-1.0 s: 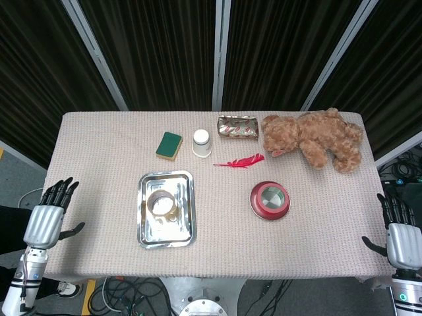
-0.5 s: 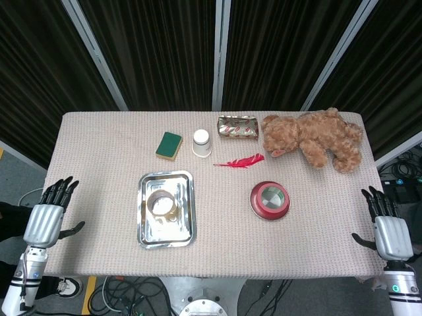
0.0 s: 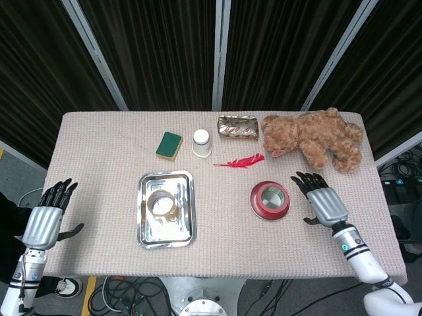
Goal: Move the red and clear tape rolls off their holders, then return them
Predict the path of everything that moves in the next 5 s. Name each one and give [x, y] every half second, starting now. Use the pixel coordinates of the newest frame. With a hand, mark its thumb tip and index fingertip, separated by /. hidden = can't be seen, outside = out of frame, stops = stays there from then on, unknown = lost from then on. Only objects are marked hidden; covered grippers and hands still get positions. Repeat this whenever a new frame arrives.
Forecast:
red tape roll: [272, 199] [272, 199] [271, 198] [260, 199] [228, 215] [224, 220] stops
clear yellowish tape roll: [162, 204] [162, 204] [162, 204] [162, 204] [162, 204] [162, 204] [162, 204] [162, 204] [164, 202] [179, 194] [210, 182]
left robot hand: [83, 224]/[77, 183] [84, 226]/[78, 185] [82, 227]/[77, 186] [82, 227]/[76, 187] [78, 229]/[71, 188] [80, 228]/[73, 187] [111, 223]/[116, 183] [150, 226]/[166, 190] [159, 222]/[175, 188] [169, 208]/[188, 179] [204, 194]/[221, 167]
right robot hand: [304, 219]/[291, 177] [284, 217]/[266, 178] [279, 217]/[261, 179] [269, 214]/[251, 183] [239, 229]/[216, 199] [245, 228]/[221, 193] [297, 202]/[289, 158] [346, 203]/[356, 156] [354, 203]/[367, 156] [363, 203]/[381, 157] [378, 207]/[400, 162]

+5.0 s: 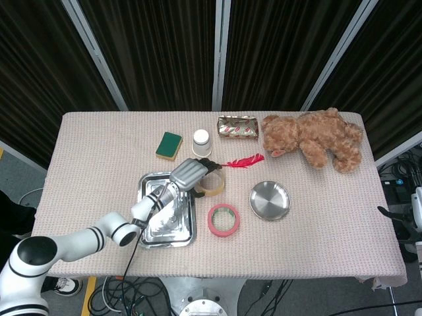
red tape roll: [224, 220] [224, 220] [224, 220] [224, 220] [224, 220] [231, 214] [258, 200] [272, 197] stops
clear yellowish tape roll: [210, 182] [220, 175] stops
left robot hand: [204, 194]/[221, 167] [213, 191]/[232, 162] [139, 203]/[145, 169] [80, 223]/[75, 185] [73, 228]/[67, 191] [75, 228]/[69, 191] [80, 225]/[75, 188] [85, 221]/[80, 183] [139, 206]/[149, 170] [200, 196]/[222, 165] [214, 192]/[238, 165]
right robot hand: [378, 207]/[400, 162] [381, 209]/[404, 165] [326, 212]/[326, 168] [266, 226]/[244, 188] [233, 234]/[206, 202] [238, 229]/[216, 200] [265, 217]/[248, 184] [278, 215]/[262, 176] [328, 196]/[332, 149] [373, 208]/[392, 163] [375, 209]/[396, 165]

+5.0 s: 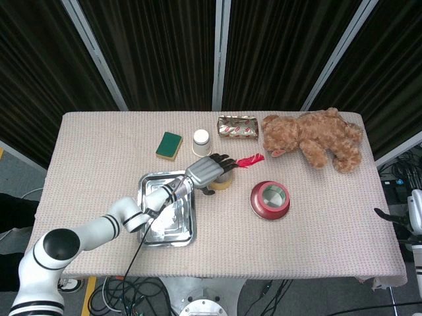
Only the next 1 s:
clear yellowish tape roll: [220, 175] [218, 176] [204, 176]
left robot hand: [214, 192]/[238, 165] [212, 190]/[233, 167] [196, 190]/[216, 164]
right robot hand: [375, 209]/[396, 165] [374, 209]/[396, 164] [364, 206]/[383, 160]

